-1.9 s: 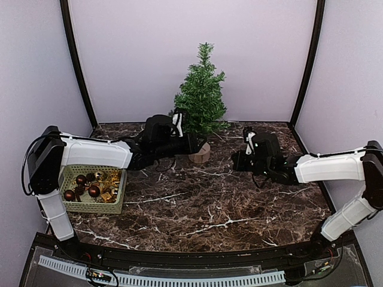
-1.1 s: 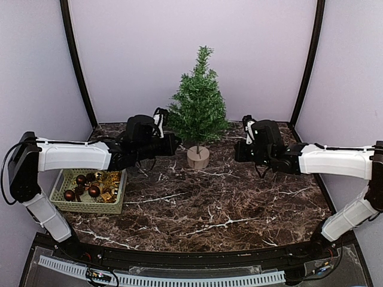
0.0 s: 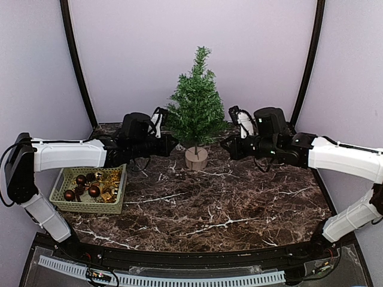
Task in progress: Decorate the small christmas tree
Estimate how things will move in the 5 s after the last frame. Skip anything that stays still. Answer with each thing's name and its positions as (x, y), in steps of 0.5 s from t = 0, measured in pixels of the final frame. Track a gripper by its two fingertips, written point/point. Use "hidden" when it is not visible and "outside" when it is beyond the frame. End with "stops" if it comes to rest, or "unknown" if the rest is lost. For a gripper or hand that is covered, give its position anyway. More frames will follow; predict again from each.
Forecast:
small green christmas tree: (197, 111) (196, 112) (195, 112) (193, 113) (192, 112) (193, 112) (193, 112) (190, 116) (188, 119) stops
thin wire string lights: (211, 138) (213, 134) (214, 130) (209, 139) (207, 140) (207, 141) (207, 141) (205, 144) (202, 148) (200, 151) (196, 154)
robot's left gripper: (176, 141)/(177, 141) (174, 140)/(175, 140) (172, 142)/(172, 142) (165, 136)/(166, 136) (152, 129)/(167, 131) (172, 143)/(192, 145) (183, 144)/(192, 144) (173, 144)/(173, 144) (168, 144)/(168, 144) stops
robot's right gripper: (221, 144)/(221, 144) (231, 138)/(231, 138) (232, 132)/(233, 132) (228, 152)/(228, 152) (220, 155)/(220, 155) (218, 157)/(218, 157) (218, 157)/(218, 157) (217, 158)/(217, 158) (215, 163)/(215, 163) (208, 171)/(208, 171) (192, 178)/(192, 178)

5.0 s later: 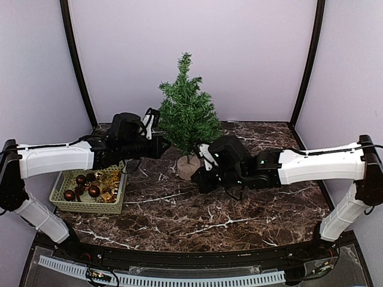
thin wire string lights: (196, 154) (196, 154) (199, 151) (201, 149) (199, 149) (199, 152) (199, 153) (199, 153) (199, 153) (199, 154) (202, 160)
robot's left gripper: (170, 144)/(170, 144) (168, 145)/(169, 145) (167, 144)/(167, 144) (165, 145)/(166, 145) (147, 140)/(162, 143) (161, 151)/(178, 153) (172, 152)/(191, 151) (176, 150)/(193, 149) (178, 154)/(194, 153) (182, 160)/(183, 159) (172, 161)/(173, 161)
robot's right gripper: (192, 178)/(192, 178) (196, 177)/(196, 176) (208, 170)/(208, 169) (211, 160)/(212, 160) (205, 162)/(205, 162) (203, 168)/(203, 168) (204, 171)/(204, 171) (204, 171)/(205, 171) (204, 171)/(204, 171) (206, 173)/(206, 173) (205, 174)/(220, 171)

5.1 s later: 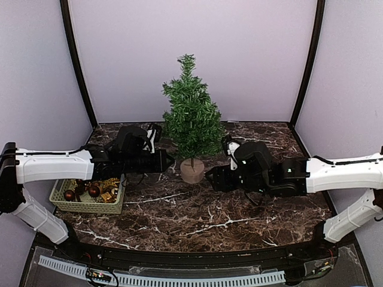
thin wire string lights: (202, 161) (209, 169) (201, 176) (195, 176) (196, 175) (186, 182) (186, 182) (194, 182) (198, 180) (194, 169) (199, 154)
robot's right gripper: (206, 175)/(224, 171) (221, 188)/(242, 185) (198, 200)/(213, 192) (183, 197)/(199, 186) (194, 180)/(212, 172) (163, 208)/(178, 200) (166, 208)/(172, 205) (193, 182)/(193, 182) (202, 161)/(203, 161) (163, 157)/(163, 156) (198, 120)/(198, 120)

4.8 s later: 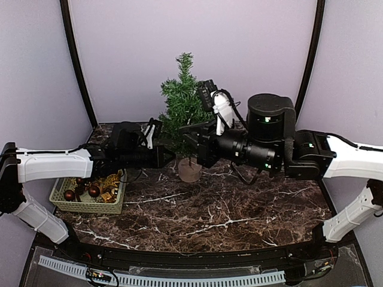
thin wire string lights: (190, 161) (218, 138) (234, 127) (231, 146) (230, 154) (226, 156) (221, 158) (215, 160) (216, 152) (236, 122) (230, 130)
robot's left gripper: (174, 156)/(174, 156) (172, 156)/(173, 156) (167, 157)/(168, 157) (166, 157)/(166, 157) (165, 156)/(165, 156) (166, 157)/(166, 157) (166, 157)/(167, 157) (166, 156)/(167, 156) (166, 156)/(166, 156) (165, 156)/(165, 156) (161, 153)/(161, 153)
robot's right gripper: (179, 131)/(179, 131) (222, 115)/(223, 115) (280, 109)/(281, 109) (284, 144)/(284, 144) (265, 160)/(282, 164) (255, 156)/(271, 155) (242, 136)/(257, 132) (224, 153)/(235, 143) (232, 138)/(232, 137) (275, 92)/(275, 92) (263, 120)/(263, 120)

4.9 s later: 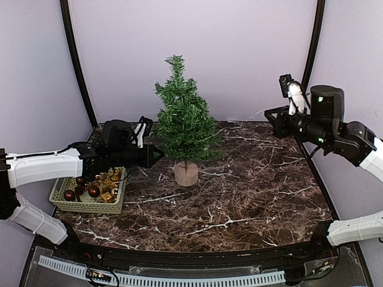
thin wire string lights: (230, 129) (224, 133) (219, 136) (213, 139) (215, 137) (218, 136) (228, 129) (228, 136) (219, 142) (206, 147) (195, 149)
robot's left gripper: (162, 153)/(163, 153) (155, 148)/(156, 148) (148, 138)/(156, 139) (138, 124)/(149, 135) (185, 131)/(195, 155) (191, 144)/(191, 146) (179, 144)/(179, 144) (178, 140)/(178, 140) (181, 145)/(181, 145) (187, 148)/(187, 148) (189, 151)/(189, 151)
robot's right gripper: (266, 112)/(266, 112) (259, 131)/(259, 131) (234, 133)/(235, 133) (219, 125)/(219, 125) (218, 123)/(219, 123) (221, 121)/(222, 121) (269, 111)/(270, 111) (291, 122)/(291, 122) (255, 141)/(276, 142) (221, 148)/(229, 142) (197, 158)/(202, 151)

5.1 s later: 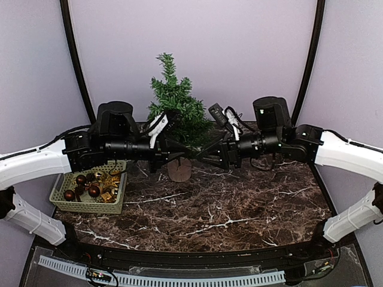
thin wire string lights: (195, 149) (196, 146) (196, 141) (195, 138) (193, 139) (191, 139) (191, 135) (190, 141) stops
robot's left gripper: (189, 151)/(189, 151) (188, 148)/(188, 149) (180, 134)/(180, 135) (180, 135)/(181, 136) (184, 140)/(184, 141) (187, 153)/(187, 154) (171, 129)/(178, 147) (176, 111)/(183, 121) (187, 133)/(190, 137) (187, 136)/(188, 136) (184, 133)/(185, 134)
robot's right gripper: (197, 159)/(202, 151) (202, 158)/(202, 158) (213, 144)/(213, 144) (211, 145)/(211, 145) (202, 147)/(202, 147) (199, 138)/(199, 138) (202, 136)/(202, 136) (200, 146)/(200, 146) stops

